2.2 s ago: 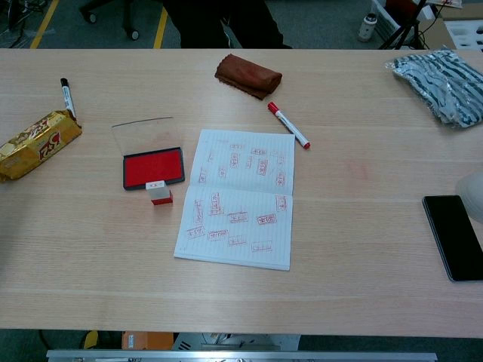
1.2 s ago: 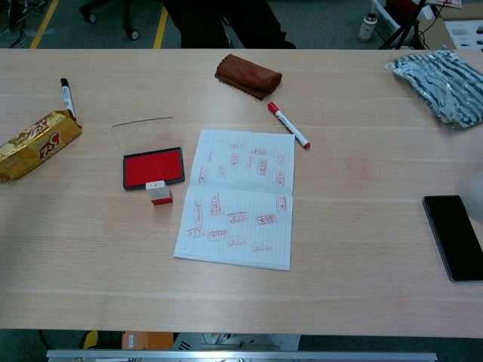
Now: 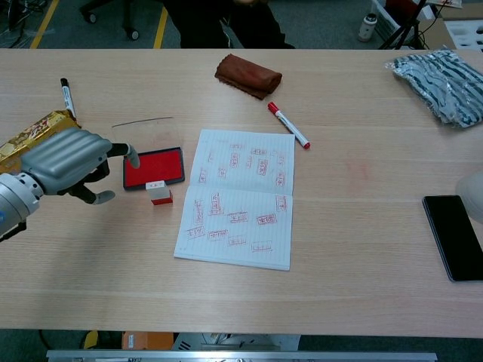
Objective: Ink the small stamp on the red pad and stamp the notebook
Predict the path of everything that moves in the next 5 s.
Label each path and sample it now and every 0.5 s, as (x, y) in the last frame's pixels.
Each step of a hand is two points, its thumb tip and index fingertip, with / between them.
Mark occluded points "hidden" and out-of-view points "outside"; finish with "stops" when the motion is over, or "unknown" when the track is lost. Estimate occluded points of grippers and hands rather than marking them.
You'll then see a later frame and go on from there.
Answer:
small white and red stamp: (159, 192) (159, 192) (159, 192) (159, 194) (159, 197) (158, 198) (158, 199) (160, 202) (160, 203) (157, 184) (153, 155)
grey robot hand: (113, 195)/(137, 166) (137, 198)/(159, 172) (141, 199)/(161, 176) (144, 205)/(163, 182) (145, 212)/(166, 190) (145, 212)/(164, 192) (149, 207)/(164, 193) (152, 207)/(165, 197) (153, 205)/(162, 198) (149, 185)/(158, 179) (145, 156)/(154, 150)

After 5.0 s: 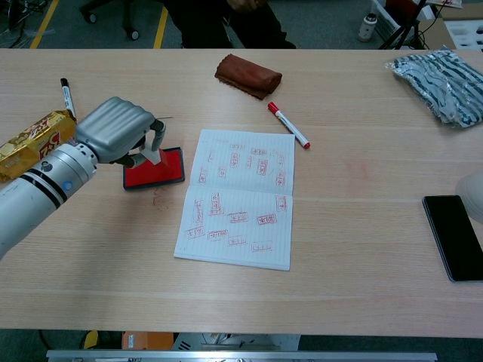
small white and red stamp: (153, 155) (146, 160) (149, 161) (153, 160) (153, 160) (162, 160) (186, 170) (216, 191) (228, 194) (231, 197) (231, 198)
grey robot hand: (145, 156)/(155, 149) (140, 160)/(149, 155) (144, 162)/(153, 158) (147, 161)/(157, 156) (148, 161)/(158, 156) (156, 160)/(166, 156) (179, 168)/(189, 165) (208, 188)/(220, 185) (220, 191)/(232, 188) (223, 194)/(235, 191) (223, 195)/(235, 193)

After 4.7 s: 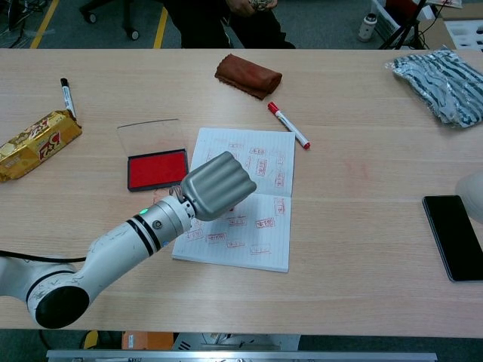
small white and red stamp: (230, 199) (231, 198) (231, 198) (217, 190) (201, 183) (191, 185) (190, 191) (191, 190) (190, 188) (150, 154) (121, 180)
grey robot hand: (223, 196)/(235, 194) (223, 195)/(235, 192) (223, 195)/(235, 192) (210, 187)/(222, 184) (194, 179)/(206, 176) (183, 182)/(195, 179) (183, 188)/(195, 185) (183, 187)/(195, 184) (183, 185)/(195, 182) (141, 154)/(152, 149) (112, 178)/(122, 172)

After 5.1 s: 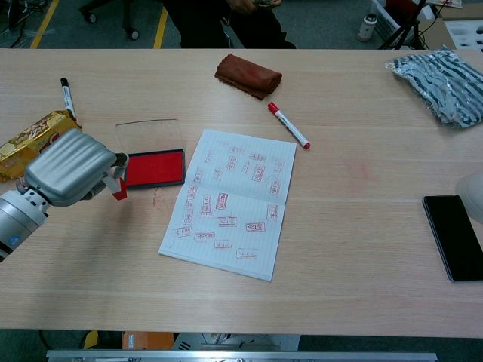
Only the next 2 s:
grey robot hand: (106, 183)/(116, 177) (106, 186)/(115, 180) (103, 188)/(117, 177) (76, 164)/(98, 132) (13, 139)/(26, 89)

